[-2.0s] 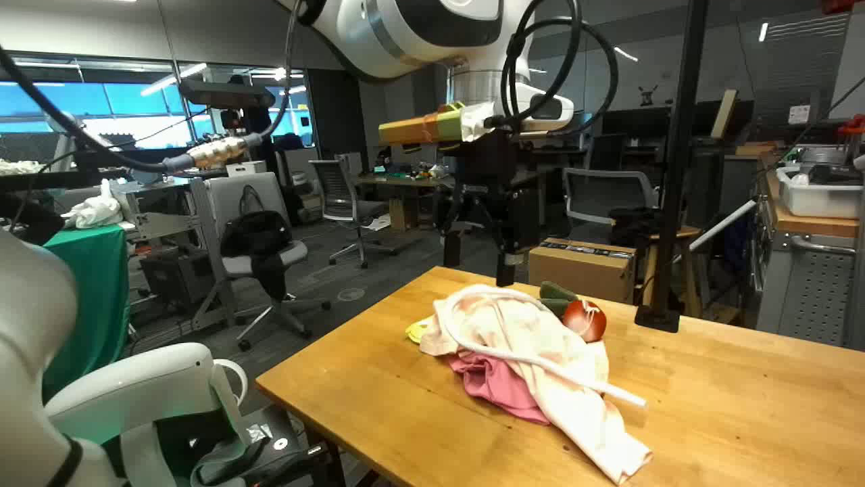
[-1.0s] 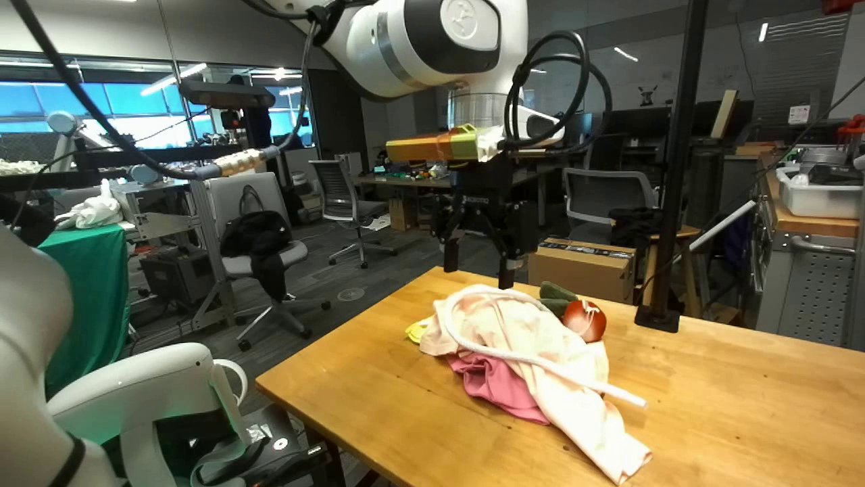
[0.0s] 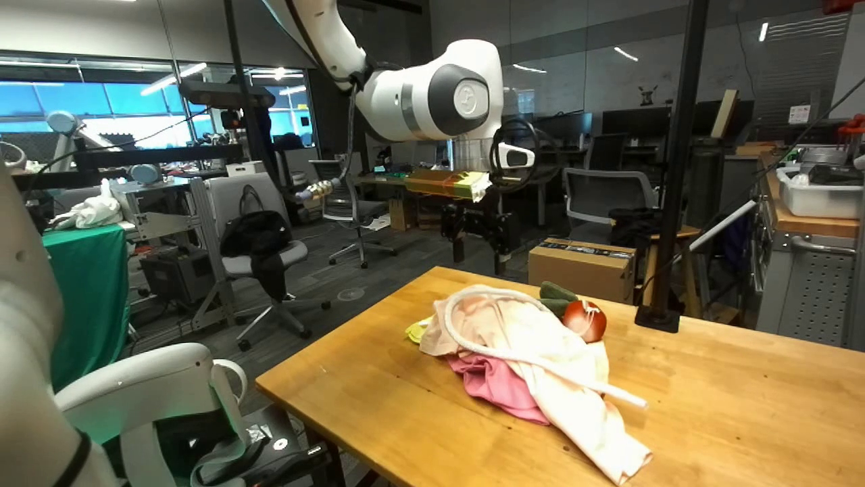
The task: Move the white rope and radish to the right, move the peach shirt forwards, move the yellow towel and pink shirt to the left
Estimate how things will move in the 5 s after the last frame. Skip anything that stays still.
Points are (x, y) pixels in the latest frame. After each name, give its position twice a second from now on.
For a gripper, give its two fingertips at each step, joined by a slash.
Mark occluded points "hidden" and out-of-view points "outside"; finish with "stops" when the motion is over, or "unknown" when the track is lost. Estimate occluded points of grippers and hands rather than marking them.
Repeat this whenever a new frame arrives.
white rope: (522, 344) (522, 344) (522, 344) (522, 344) (522, 344) (522, 344) (522, 344) (522, 344) (522, 342) (523, 342) (536, 329)
gripper: (500, 273)/(461, 262) (486, 283)/(456, 269) (474, 291)/(452, 276) (487, 294)/(468, 279) (493, 294)/(476, 278) (490, 294)/(474, 279) (493, 297)/(477, 281) (498, 299)/(483, 283) (495, 300)/(488, 292) (493, 297)/(491, 296) (512, 291)/(510, 289)

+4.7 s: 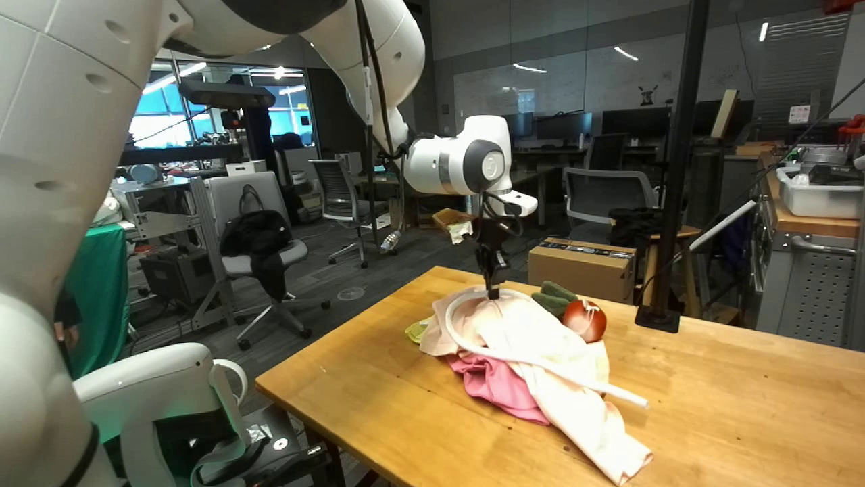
white rope: (523, 342) (542, 323) (561, 303) (594, 266) (629, 237) (687, 209) (719, 224) (753, 256) (785, 291) (812, 323) (833, 353)
gripper: (494, 298)/(492, 296) (527, 281)/(524, 280) (565, 228)/(562, 228) (593, 162)/(589, 164) (638, 128)/(634, 131) (733, 97)/(726, 101) outside/(859, 85) outside outside outside outside

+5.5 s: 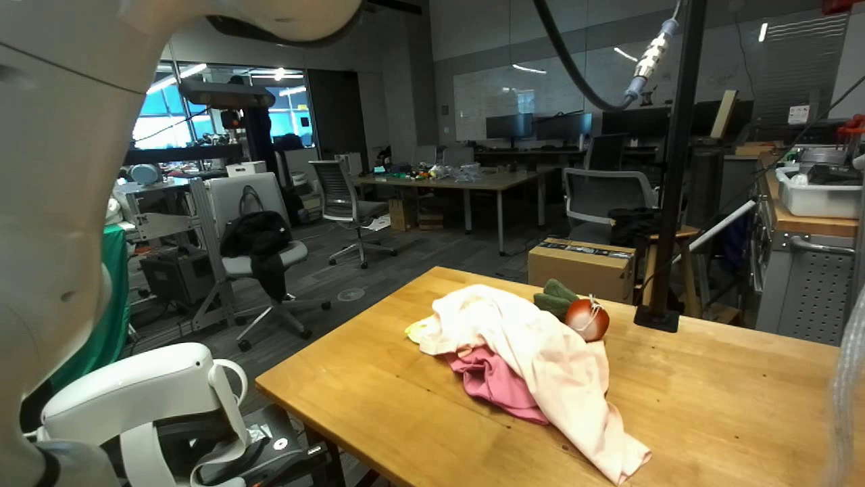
gripper: outside outside outside (864, 73)/(727, 102) (627, 164)/(556, 170) (526, 258)/(476, 256) (551, 295)/(499, 294) (593, 289)/(538, 293) (604, 275)/(553, 278) (594, 274)/(547, 273) (595, 287)/(550, 283)

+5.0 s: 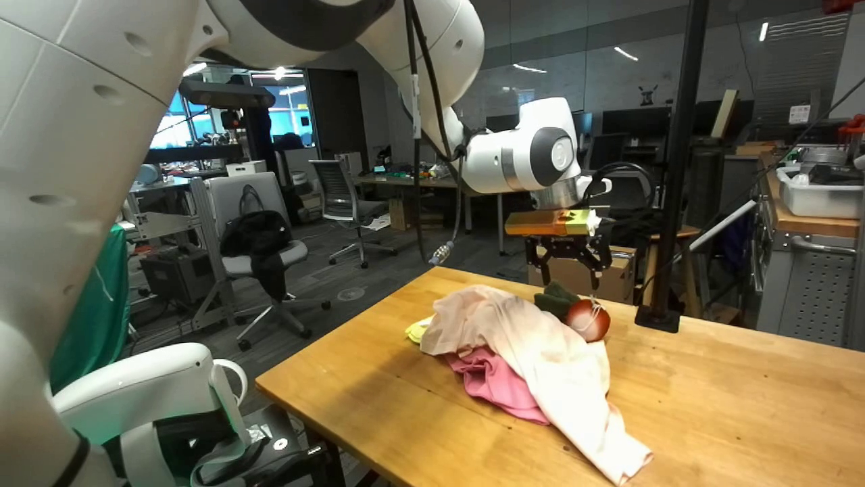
red plush radish with green leaves: (576, 311) (576, 311) (577, 313) (584, 312) (592, 309) (601, 305) (641, 276) (681, 257) (737, 257) (789, 263) (818, 272)
gripper: (595, 287)/(550, 283) (603, 305)/(557, 300) (605, 315)/(559, 310) (597, 317)/(572, 314) (591, 318)/(587, 317) (613, 299)/(609, 299) (658, 263)/(653, 264) (694, 246)/(688, 247) (749, 246)/(743, 247) (808, 247)/(801, 248) (841, 264)/(834, 264)

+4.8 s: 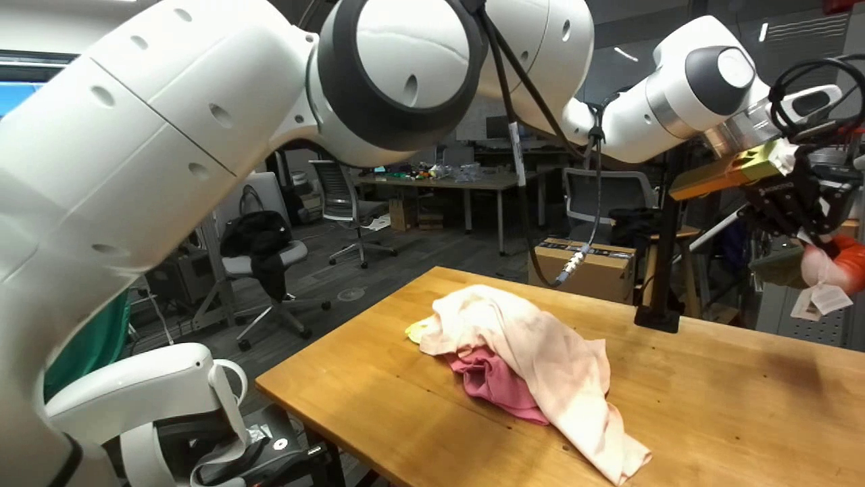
red plush radish with green leaves: (816, 268) (821, 279) (823, 291) (802, 351) (795, 371) stops
gripper: (836, 256)/(829, 257) (839, 272)/(832, 271) (845, 283)/(827, 280) outside/(812, 274) (828, 283)/(764, 279) (747, 274)/(695, 275) (696, 276)/(648, 276) (636, 276)/(590, 272) (593, 279)/(545, 274) (554, 291)/(507, 285) (530, 301)/(486, 297)

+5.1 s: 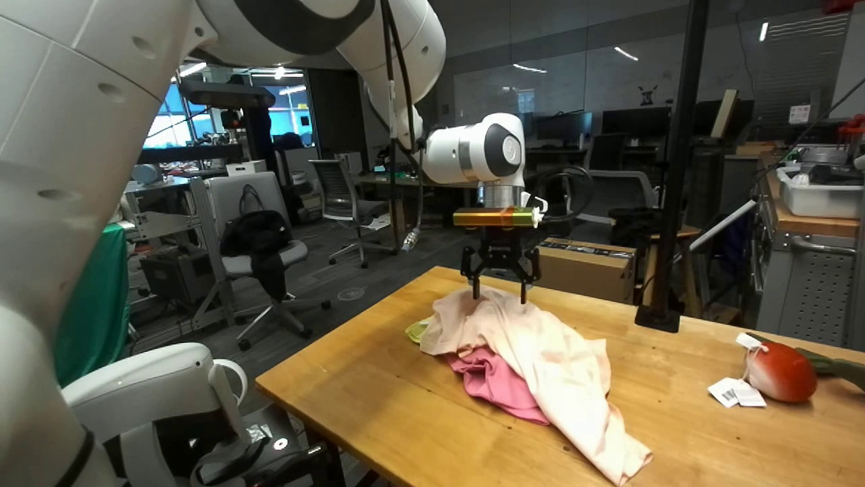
gripper: (524, 303)/(480, 299) (510, 295)/(469, 294) (500, 296)/(461, 292) (477, 294)/(441, 285) (475, 298)/(438, 289) (475, 302)/(437, 293) (474, 306)/(436, 297) (475, 312)/(437, 303) (470, 314)/(447, 309) (469, 300)/(464, 299) (492, 288)/(486, 287)

